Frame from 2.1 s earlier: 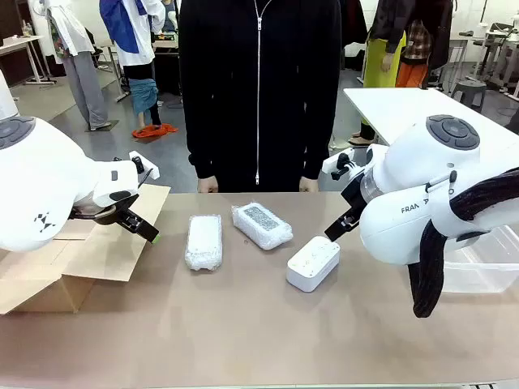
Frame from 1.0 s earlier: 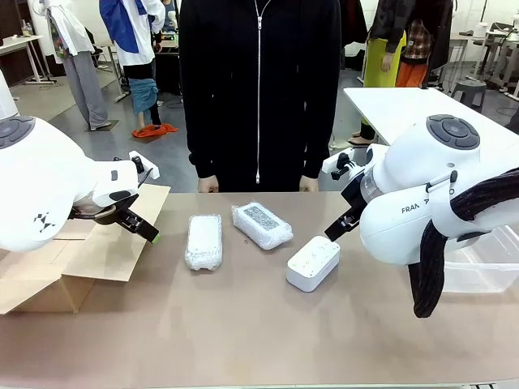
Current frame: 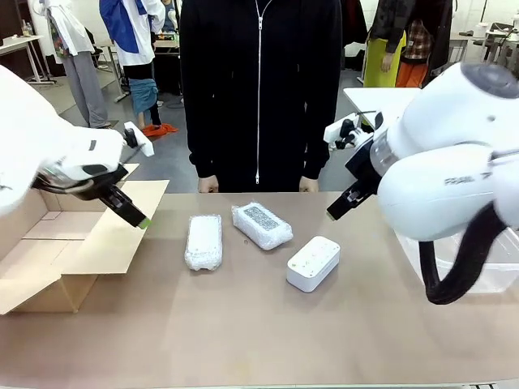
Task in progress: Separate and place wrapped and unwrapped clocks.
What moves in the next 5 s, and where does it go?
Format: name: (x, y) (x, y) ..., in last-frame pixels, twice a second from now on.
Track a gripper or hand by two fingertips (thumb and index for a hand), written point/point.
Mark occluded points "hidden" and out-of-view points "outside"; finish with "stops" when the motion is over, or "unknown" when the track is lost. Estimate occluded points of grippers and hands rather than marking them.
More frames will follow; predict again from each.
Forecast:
hand on the left: (216, 194)/(208, 198) (216, 194)/(208, 198) (216, 194)/(208, 198) (215, 194)/(208, 198) (215, 194)/(208, 198) (227, 183)/(219, 189) (247, 165)/(238, 174) (253, 163)/(244, 186) (255, 164)/(244, 191) stops
robot's left gripper: (146, 225)/(124, 203) (103, 196)/(88, 168) (56, 182)/(51, 149) (33, 163)/(34, 133) (30, 170)/(32, 143) (29, 167)/(30, 139) (29, 168)/(30, 140) (29, 168)/(30, 139) (30, 167)/(31, 139) (30, 167)/(31, 139) (39, 162)/(37, 134)
robot's right gripper: (359, 194)/(331, 215) (390, 163)/(366, 188) (443, 140)/(425, 166) (464, 159)/(462, 186) (459, 164)/(461, 194) (462, 165)/(463, 194) stops

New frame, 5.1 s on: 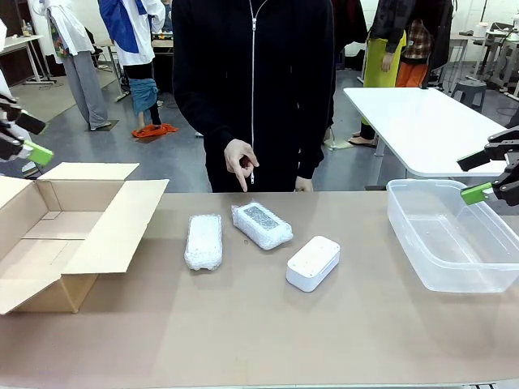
robot's left gripper: (48, 158)/(44, 130) (127, 144)/(108, 127) (209, 158)/(177, 147) (251, 184)/(214, 180) (280, 187)/(244, 189) (273, 188)/(239, 191) (264, 200)/(231, 206) (269, 200)/(236, 206) (270, 200)/(237, 206) (269, 200)/(237, 206) (281, 203)/(249, 211)

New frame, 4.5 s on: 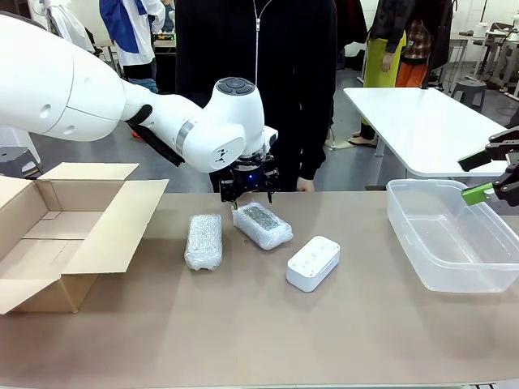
bubble-wrapped clock with dark display: (262, 225) (262, 225) (262, 225) (262, 225) (262, 225) (265, 225) (267, 221) stops
hand on the left: (259, 166)/(250, 192) (259, 166)/(250, 192) (259, 166)/(250, 192) (259, 166)/(250, 191) (259, 166)/(250, 191) outside outside outside (242, 109)/(232, 126) outside outside
robot's left gripper: (269, 200)/(237, 206) (281, 203)/(249, 211) (272, 208)/(243, 219) (272, 204)/(245, 217) (272, 210)/(246, 224) (271, 218)/(247, 232) (273, 217)/(249, 231) (276, 212)/(257, 221) (269, 215)/(264, 217) (278, 210)/(256, 219) (280, 216)/(269, 219)

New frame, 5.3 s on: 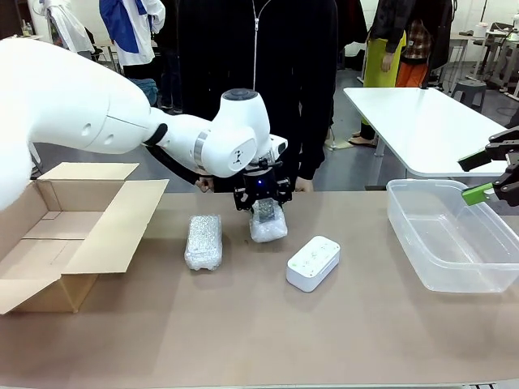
bubble-wrapped clock with dark display: (267, 217) (253, 196) (250, 183) (250, 180) (251, 177) (251, 177) (252, 177) (254, 178) (217, 154) (112, 140) (72, 161)
robot's left gripper: (271, 215)/(267, 216) (265, 191)/(240, 192) (258, 173)/(250, 173) (268, 171)/(238, 172) (269, 172)/(239, 172) (268, 171)/(239, 172) (269, 172)/(239, 172) (272, 173)/(242, 174) (235, 148)/(203, 150) (139, 133)/(103, 135) (95, 153)/(59, 156)

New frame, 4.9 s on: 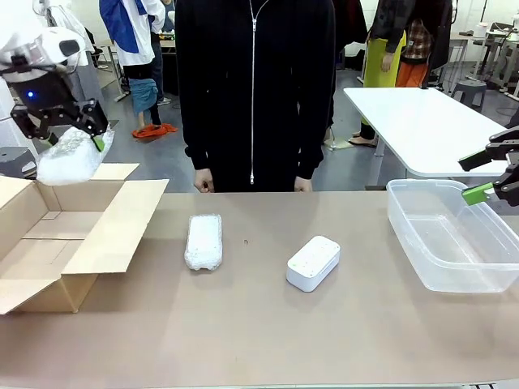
bubble-wrapped clock with dark display: (75, 156) (64, 182) (72, 207) (71, 234) stops
robot's left gripper: (98, 149)/(62, 151) (84, 173)/(51, 177) (90, 200)/(60, 203) (94, 231)/(64, 231) (93, 224)/(59, 224) (91, 216)/(55, 217) (82, 200)/(44, 202) (79, 187)/(40, 189) stops

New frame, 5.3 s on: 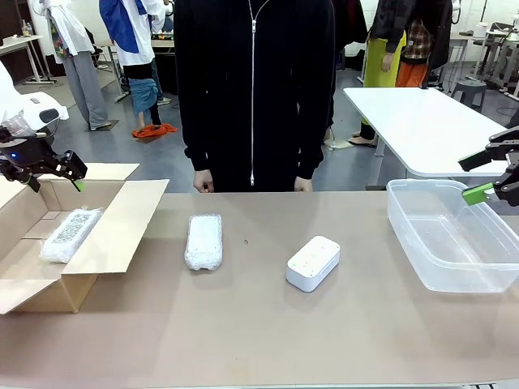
hand on the left: (212, 191)/(204, 193) (212, 191)/(204, 193) (212, 191)/(204, 193) (212, 191)/(204, 193) (212, 191)/(204, 193) (212, 191)/(204, 193) (220, 183)/(212, 185) (257, 141)/(248, 147) (275, 131)/(269, 149) (281, 140)/(277, 173) (281, 140)/(276, 173)
robot's left gripper: (79, 188)/(39, 189) (80, 183)/(40, 183) (59, 165)/(27, 154) (32, 169)/(27, 153) (18, 178)/(37, 160) (33, 176)/(53, 157) stops

